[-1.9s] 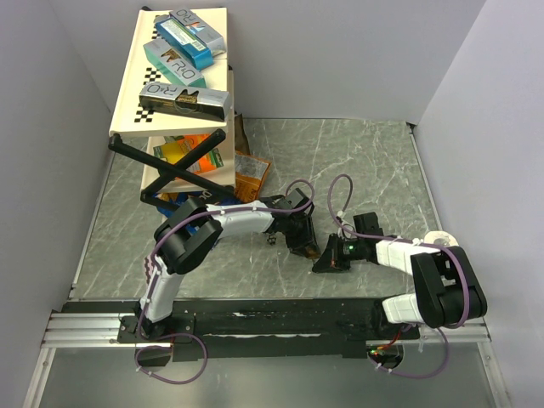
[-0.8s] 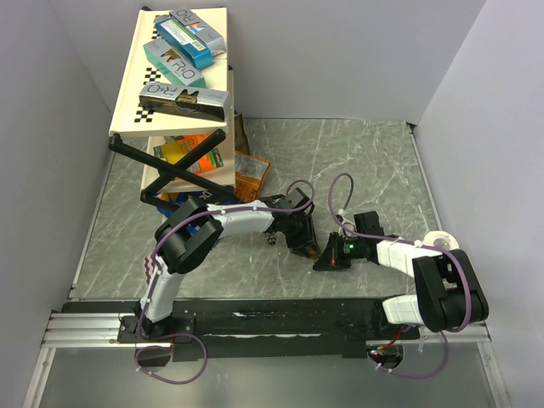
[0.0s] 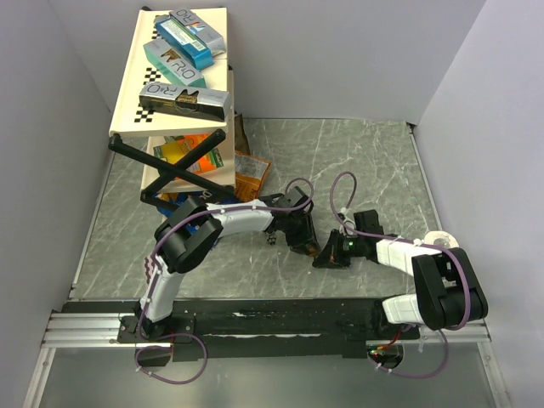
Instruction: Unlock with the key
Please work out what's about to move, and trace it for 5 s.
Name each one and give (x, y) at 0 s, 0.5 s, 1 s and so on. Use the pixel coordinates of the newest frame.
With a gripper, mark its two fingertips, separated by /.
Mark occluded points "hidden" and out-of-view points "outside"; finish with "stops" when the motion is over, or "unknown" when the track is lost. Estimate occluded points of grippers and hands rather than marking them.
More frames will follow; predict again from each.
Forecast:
brass padlock: (311, 250) (311, 247) (310, 242) (310, 240) (310, 238) (310, 237) (309, 235) (309, 234) (310, 233) stops
robot's left gripper: (309, 254)/(318, 251) (310, 250)/(319, 247) (310, 247)/(319, 244) (309, 245)/(318, 242) (310, 243)/(318, 239) (309, 241)/(318, 238) (309, 239)/(318, 235) (309, 240)/(318, 236) (310, 237)/(318, 234) stops
robot's right gripper: (314, 263)/(314, 263) (314, 259)/(314, 259) (314, 256)/(314, 256) (313, 253)/(313, 253) (313, 250)/(313, 250) (313, 248)/(313, 248) (313, 246)/(313, 246) (313, 247)/(313, 247) (313, 244)/(313, 244) stops

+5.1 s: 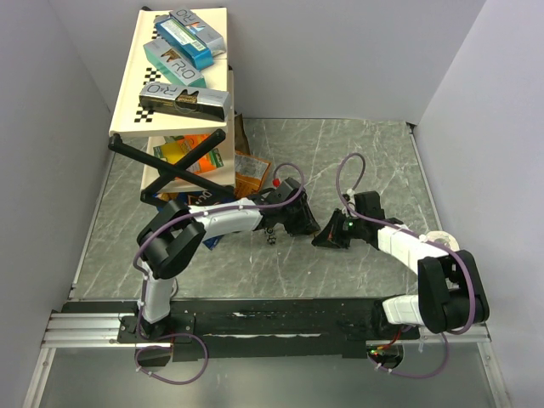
brass padlock: (313, 231) hidden (323, 232) (321, 248) (305, 250) (302, 243) (302, 243) (302, 243) (302, 243) (302, 243) hidden
robot's left gripper: (311, 234)/(320, 231) (318, 227)/(327, 223) (322, 234)/(330, 230) (320, 249)/(329, 246) (300, 254)/(310, 251) (289, 248)/(308, 245) (297, 225)/(325, 220) (309, 229)/(321, 229) (319, 246)/(323, 246) (325, 250)/(326, 250) (326, 251)/(326, 251)
robot's right gripper: (313, 241)/(313, 241) (316, 233)/(316, 233) (321, 241)/(321, 241) (322, 261)/(322, 261) (321, 263)/(321, 263) (322, 265)/(322, 265) (317, 258)/(317, 258) (317, 256)/(317, 256) (316, 259)/(316, 259) (317, 262)/(317, 262) (318, 264)/(318, 264)

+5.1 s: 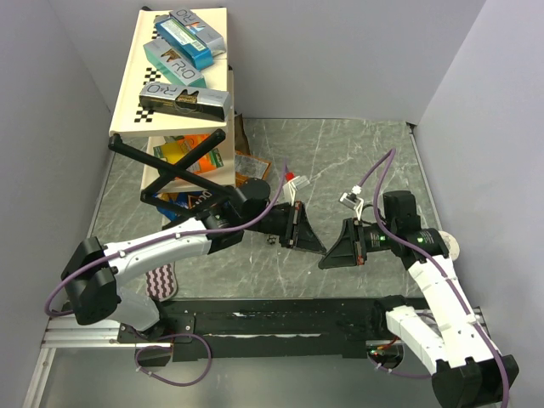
robot's left gripper: (326, 251)/(326, 251) (321, 250)/(321, 250) (321, 248)/(321, 248) (320, 247)/(320, 247) (320, 246)/(320, 246) (321, 246)/(321, 246) (322, 246)/(322, 246) (305, 234)/(323, 232) (288, 247)/(314, 250) (285, 246)/(307, 255) (290, 243)/(307, 251)
robot's right gripper: (318, 264)/(318, 264) (318, 262)/(320, 257) (319, 256)/(320, 252) (319, 259)/(319, 256) (318, 260)/(318, 258) (317, 259)/(317, 259) (316, 259)/(316, 259) (316, 263)/(316, 263) (327, 263)/(327, 263) stops

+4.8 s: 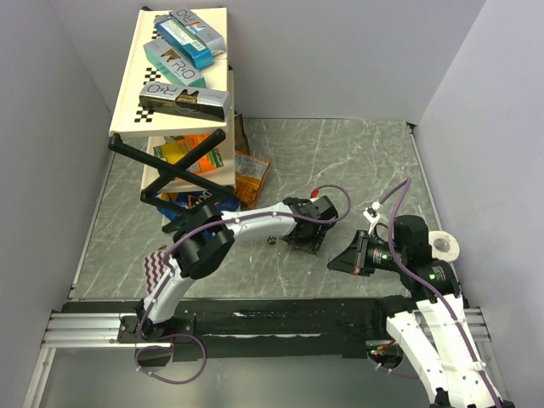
brass padlock: (302, 243) (302, 244) (297, 246) (310, 246) (311, 246) (312, 247) (313, 247) (312, 247) (312, 247) (312, 246) (314, 243)
robot's left gripper: (290, 242)/(309, 251) (295, 243)/(307, 248) (293, 248)/(303, 248) (308, 246)/(317, 242) (310, 250)/(319, 246) (310, 249)/(320, 246) (310, 249)/(320, 245) (309, 248)/(319, 245) (309, 248)/(319, 244) stops
robot's right gripper: (328, 264)/(328, 264) (328, 264)/(328, 264) (325, 263)/(325, 263) (318, 267)/(318, 267) (315, 265)/(315, 265) (313, 263)/(313, 263) (313, 263)/(313, 263) (313, 262)/(313, 262) (313, 262)/(313, 262) (313, 262)/(313, 262) (314, 256)/(314, 256)

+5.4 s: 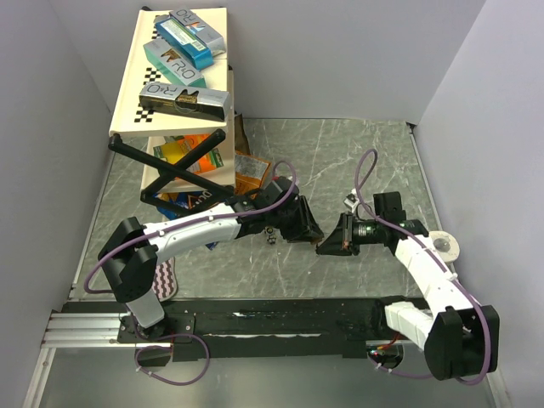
brass padlock: (316, 240) (319, 234) (321, 228) (320, 226) (319, 225) (318, 223) (313, 236) (310, 245) stops
small silver key: hidden hidden hidden hidden hidden (317, 235) (310, 247) (304, 255) (304, 255) (303, 251) (304, 250)
robot's left gripper: (313, 240)/(322, 236) (316, 235)/(325, 232) (318, 229)/(327, 226) (316, 226)/(325, 223) (317, 219)/(325, 217) (315, 221)/(323, 219) (310, 234)/(317, 233) (308, 247)/(312, 247) (308, 245)/(311, 246) (308, 243)/(311, 243) (303, 240)/(309, 242)
robot's right gripper: (317, 250)/(317, 250) (320, 242)/(320, 242) (321, 235)/(321, 235) (319, 232)/(319, 232) (317, 226)/(317, 226) (319, 227)/(321, 228) (321, 231)/(328, 230) (317, 216)/(321, 213) (313, 229)/(311, 224) (312, 232)/(311, 230) (310, 233)/(310, 233)

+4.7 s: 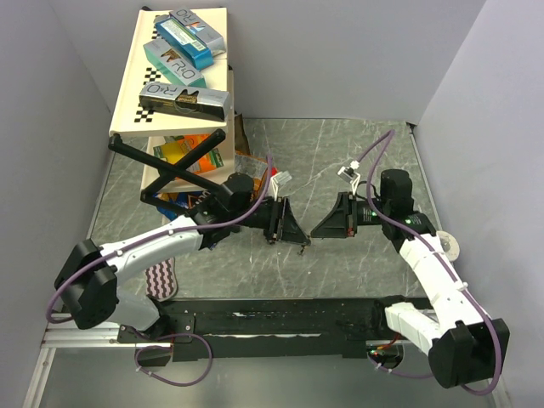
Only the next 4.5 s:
brass padlock: (306, 241) (308, 243) (301, 250) (298, 251) (297, 244) (292, 225) (291, 222) stops
small silver key: (303, 249) (305, 250) (300, 257) (297, 258) (296, 251) (292, 232) (291, 228) stops
robot's left gripper: (305, 240)/(309, 241) (304, 241)/(312, 243) (296, 248)/(306, 250) (288, 255)/(298, 257) (290, 242)/(300, 244) (286, 224)/(296, 224) (285, 221)/(295, 222) (278, 217)/(298, 219) (283, 206)/(310, 211) (284, 183)/(314, 192)
robot's right gripper: (311, 233)/(311, 233) (311, 233)/(311, 233) (311, 238)/(314, 239) (310, 239)/(318, 242) (325, 229)/(339, 233) (332, 222)/(346, 227) (332, 223)/(347, 228) (333, 224)/(348, 229) (338, 216)/(354, 220) (351, 212)/(369, 214)

